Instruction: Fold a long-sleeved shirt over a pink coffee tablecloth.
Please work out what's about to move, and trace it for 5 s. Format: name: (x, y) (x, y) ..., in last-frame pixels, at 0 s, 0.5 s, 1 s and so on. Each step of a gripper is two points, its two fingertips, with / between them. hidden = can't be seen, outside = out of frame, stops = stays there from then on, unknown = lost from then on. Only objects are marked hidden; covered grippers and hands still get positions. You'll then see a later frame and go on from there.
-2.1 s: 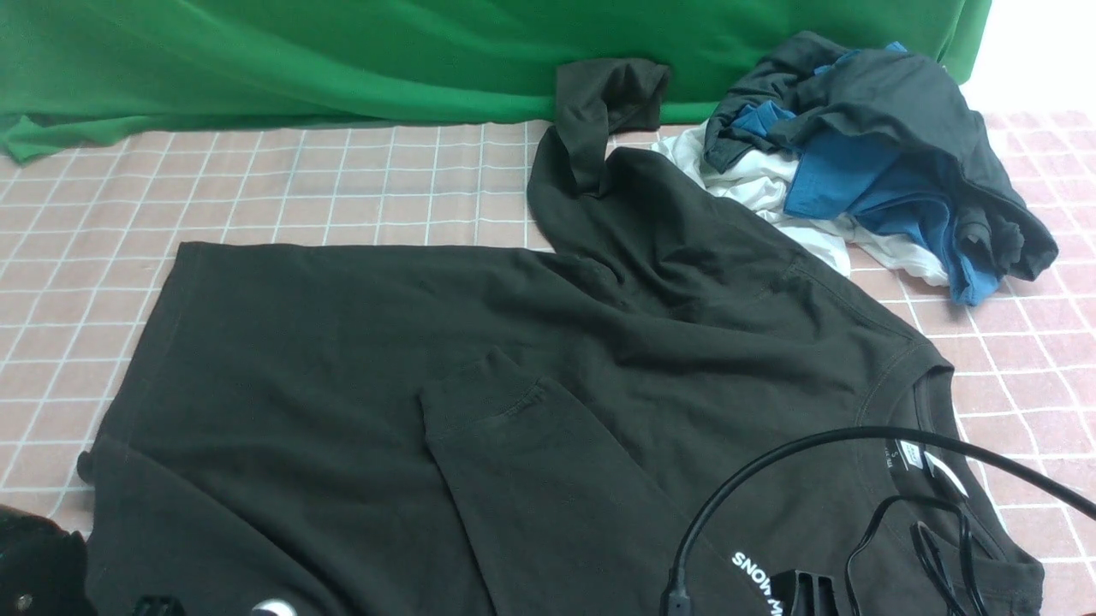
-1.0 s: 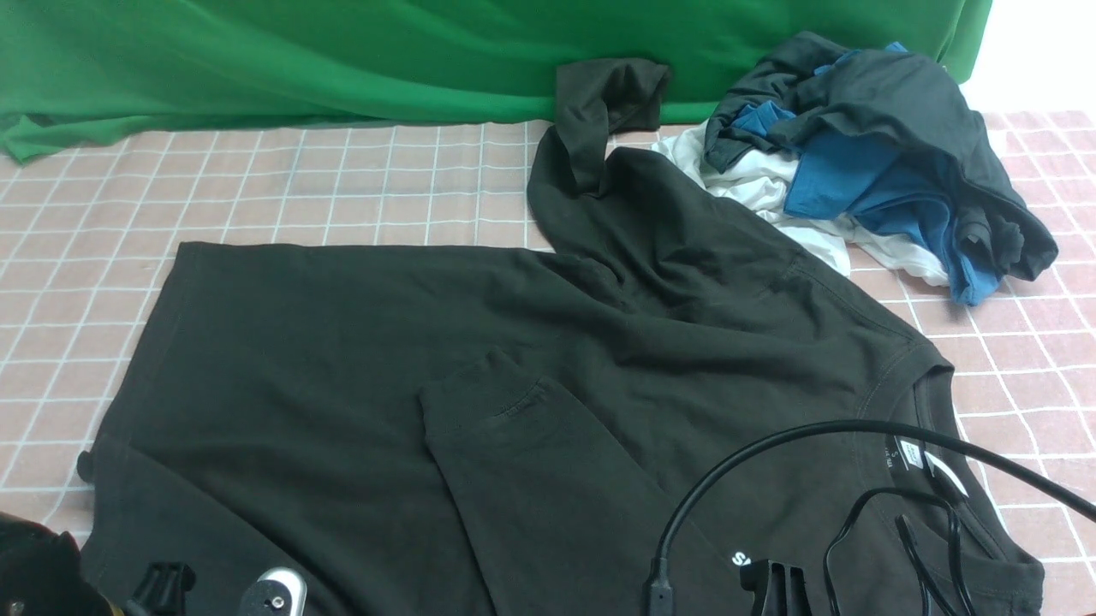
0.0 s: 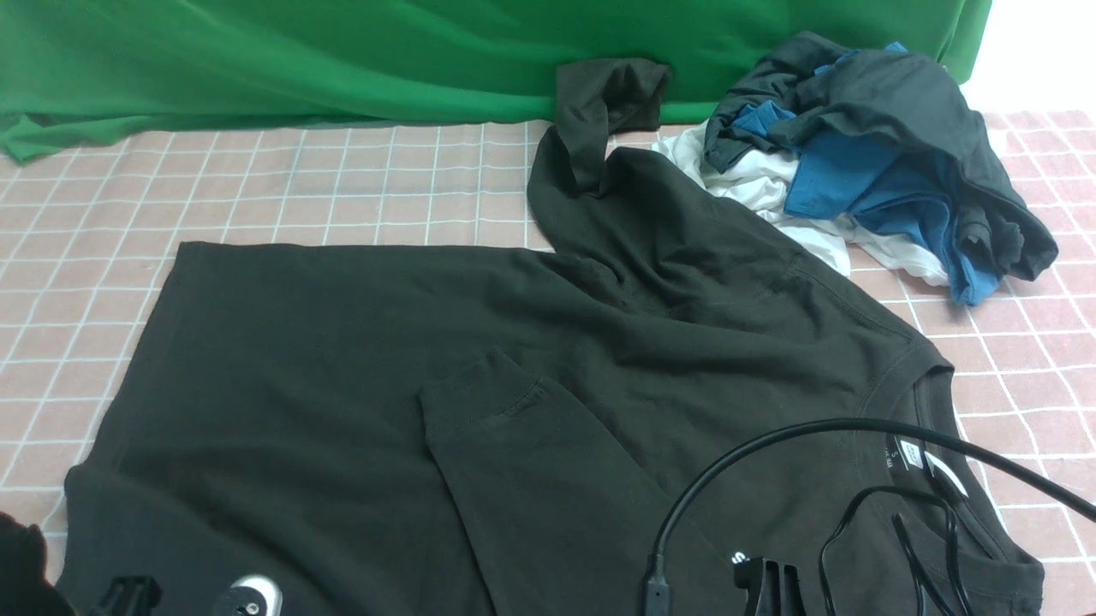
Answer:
robot's left gripper: outside outside outside (379, 420)/(381, 422) (348, 371)/(350, 373) (346, 370)/(349, 372) (356, 405)/(358, 407) (360, 433)/(362, 435) (347, 453)/(349, 455) (336, 451)/(338, 453) (338, 444)/(340, 446)
robot's right gripper: outside outside outside (764, 276)/(803, 257) (718, 174)/(764, 152) (661, 131)/(702, 101) (636, 176)/(673, 150) (645, 173)/(648, 171) (706, 224)/(709, 223) (690, 218)/(736, 201) (627, 124)/(682, 103)

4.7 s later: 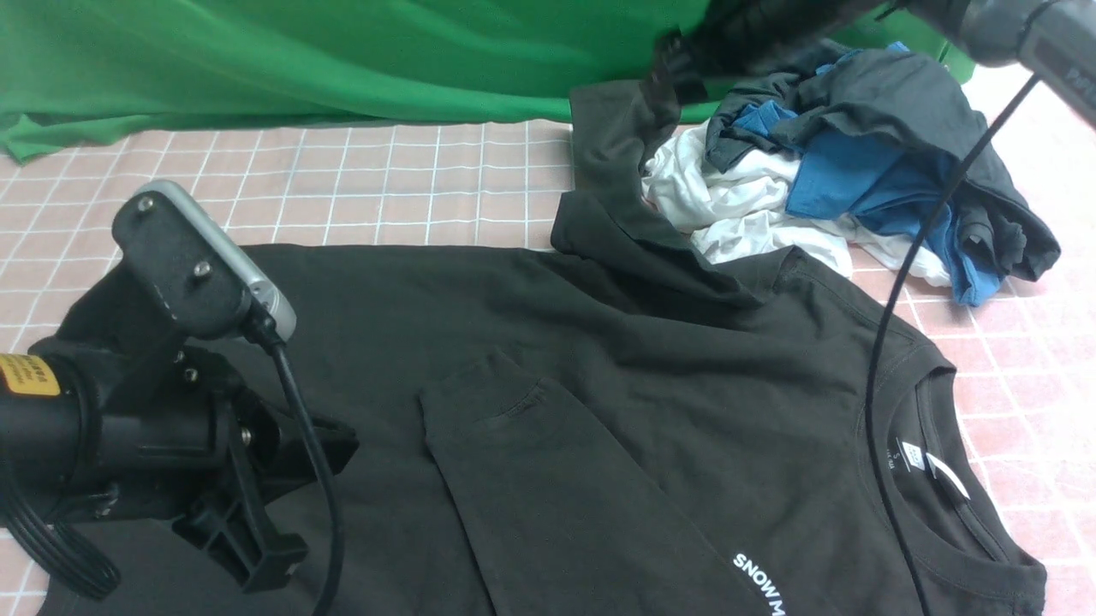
robot's left gripper: (336, 450)/(338, 452) (339, 435)/(340, 437) (347, 431)/(349, 433) (343, 464)/(345, 466) (294, 460)/(296, 462) (255, 439)/(258, 440) (245, 421)/(247, 423) (246, 411)/(249, 413) (252, 435)/(254, 436) stops
robot's right gripper: (657, 97)/(714, 75) (606, 150)/(658, 128) (610, 193)/(637, 178) (622, 98)/(628, 94) (639, 97)/(644, 93) (587, 186)/(591, 181) (594, 389)/(636, 342) (451, 334)/(494, 288) (494, 362)/(532, 324) (498, 381)/(532, 350) (523, 349)/(529, 344)

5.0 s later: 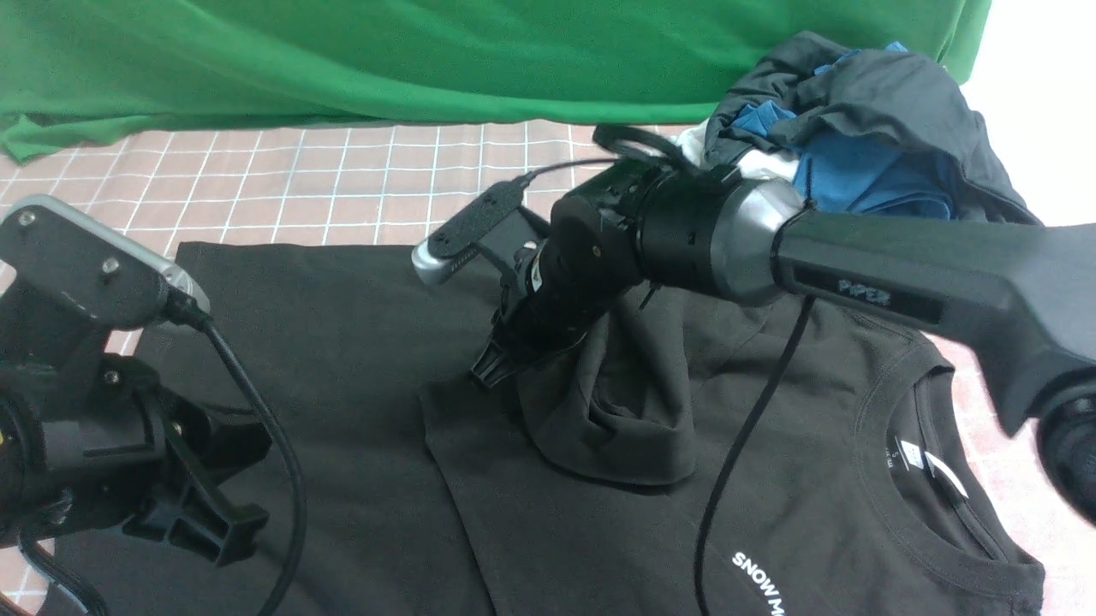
robot's left gripper: (255, 436)/(258, 438) (256, 434)/(258, 436) (213, 399)/(215, 401) (174, 389)/(177, 392) (168, 388)/(171, 390) (165, 378)/(168, 381) (169, 390)/(172, 392) (210, 442)/(213, 443) (224, 432)/(227, 434) stops
robot's right gripper: (523, 349)/(529, 344) (460, 256)/(467, 250) (337, 350)/(342, 341) (300, 344)/(304, 333) (307, 361)/(312, 350) (275, 445)/(293, 406) (519, 357)/(550, 304) (669, 355)/(738, 352) (646, 364)/(702, 370) (684, 365)/(689, 365) (742, 371)/(747, 370)

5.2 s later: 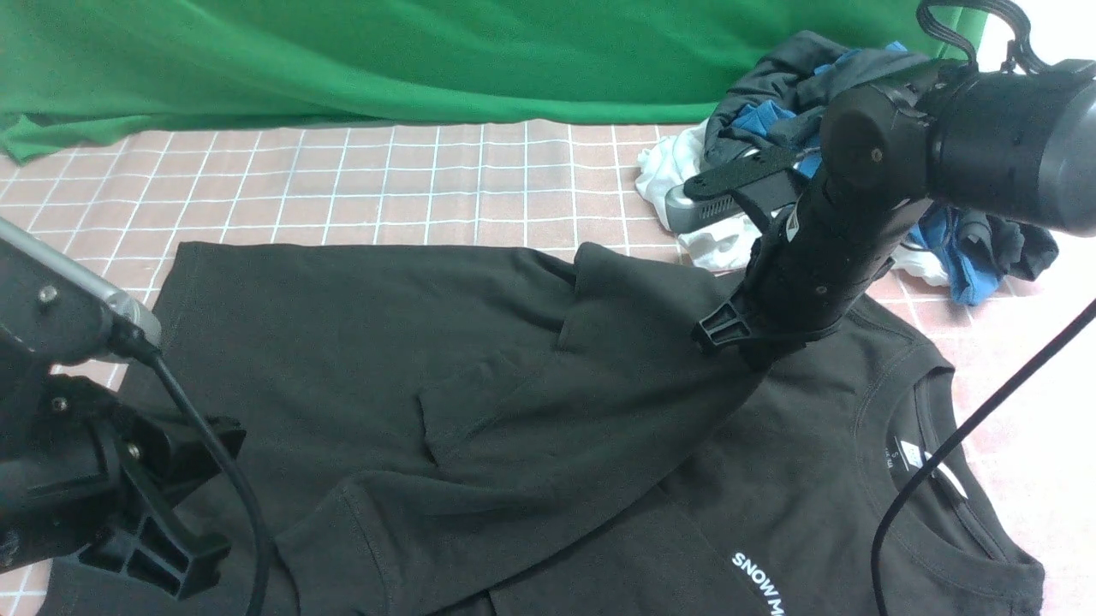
robot's left gripper: (223, 443)/(226, 445) (218, 493)/(220, 495) (325, 504)/(326, 507) (335, 504)/(337, 506) (327, 491)/(329, 493) (327, 498)/(329, 500) (326, 499)/(328, 501) (313, 592)/(313, 595) outside outside outside
robot's right gripper: (761, 362)/(768, 358) (775, 404)/(832, 374) (810, 543)/(833, 514) outside outside outside outside outside outside stops

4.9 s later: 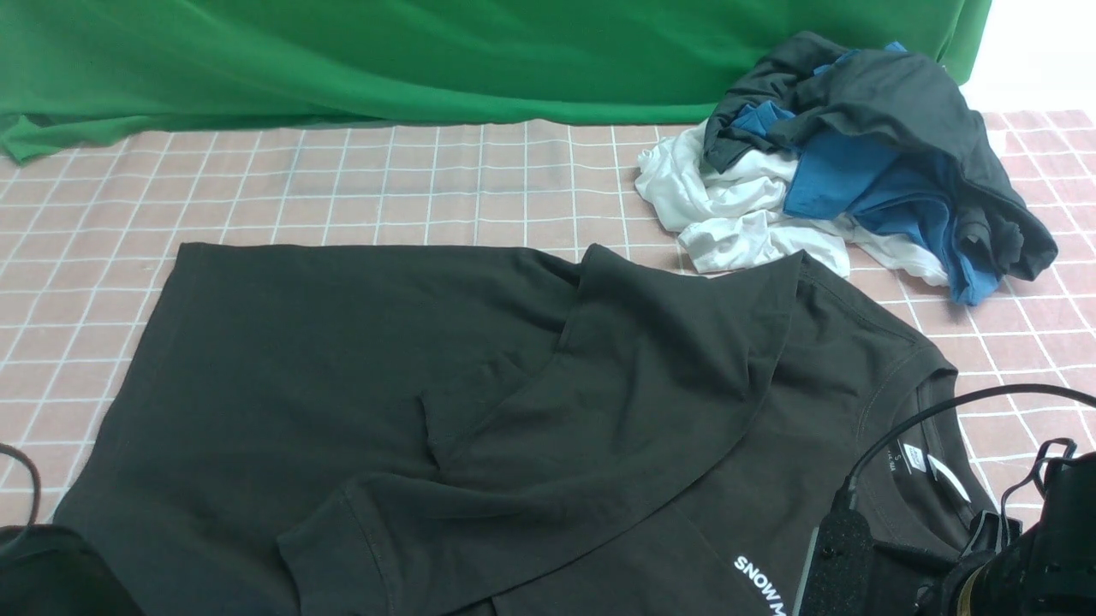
black long-sleeved shirt: (545, 438) (545, 438) (545, 438) (545, 438) (545, 438) (543, 437) (539, 414) (534, 382) (531, 364) stops
robot's left gripper: outside outside outside outside outside (253, 543)/(253, 549) (262, 365)/(264, 369) (305, 229)/(306, 233) (308, 228)/(310, 232) (301, 184)/(326, 224) (310, 240)/(312, 241)
robot's right gripper: outside outside outside outside outside (928, 575)/(932, 567) (871, 380)/(876, 376) (841, 278)/(846, 274) (823, 274)/(828, 271) (816, 240)/(873, 213) (682, 319)/(684, 317)

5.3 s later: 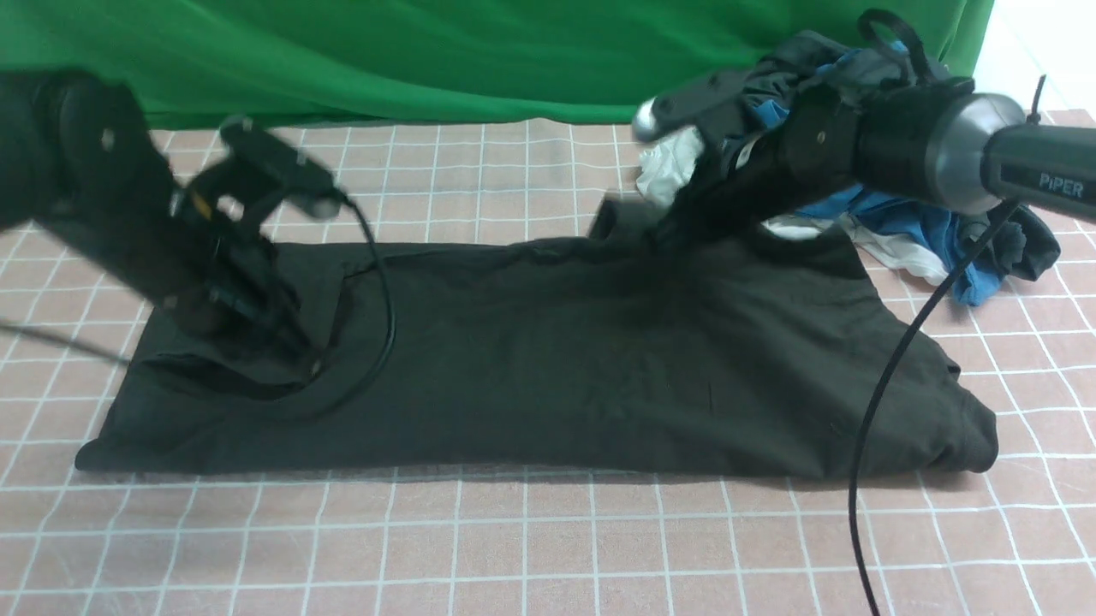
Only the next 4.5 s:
robot's left gripper: (288, 350)/(290, 351) (294, 391)/(296, 392) (231, 379)/(259, 398) (258, 342)/(273, 383) (303, 336)/(321, 374) (283, 362)/(301, 398) (271, 334)/(273, 337) (193, 219)/(195, 222) (145, 239)/(148, 241) (138, 213)/(163, 241)
robot's right gripper: (682, 230)/(685, 228) (721, 215)/(725, 214) (667, 279)/(670, 277) (676, 320)/(679, 318) (675, 316)/(678, 314) (675, 318)/(677, 316) (675, 318)/(678, 316) (675, 320)/(678, 318) (677, 322)/(680, 320) (740, 304)/(772, 286)

